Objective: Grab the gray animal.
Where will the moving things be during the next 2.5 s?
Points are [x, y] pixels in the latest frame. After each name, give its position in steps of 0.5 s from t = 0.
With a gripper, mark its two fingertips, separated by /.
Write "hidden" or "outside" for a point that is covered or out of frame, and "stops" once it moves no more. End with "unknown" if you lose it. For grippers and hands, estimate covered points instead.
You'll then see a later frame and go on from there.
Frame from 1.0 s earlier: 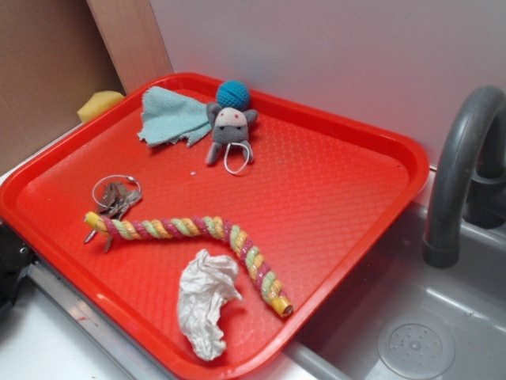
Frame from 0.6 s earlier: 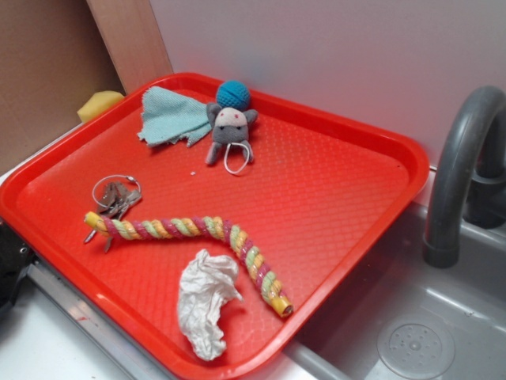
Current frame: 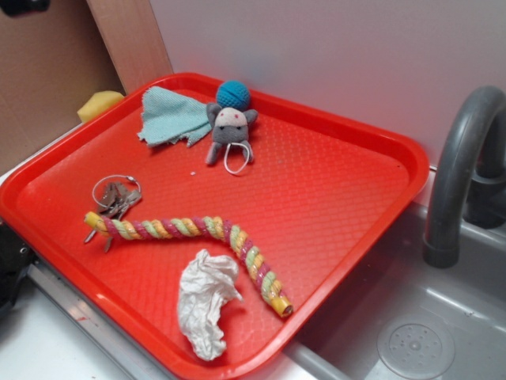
gray plush animal: [231, 131] [231, 131] [231, 131] [217, 119] [203, 106] [189, 93]
robot's right gripper: outside/[31, 16] [91, 38]/[146, 19] [159, 90]/[211, 83] [199, 124]/[248, 120] [211, 147]/[260, 147] [196, 120]/[232, 120]

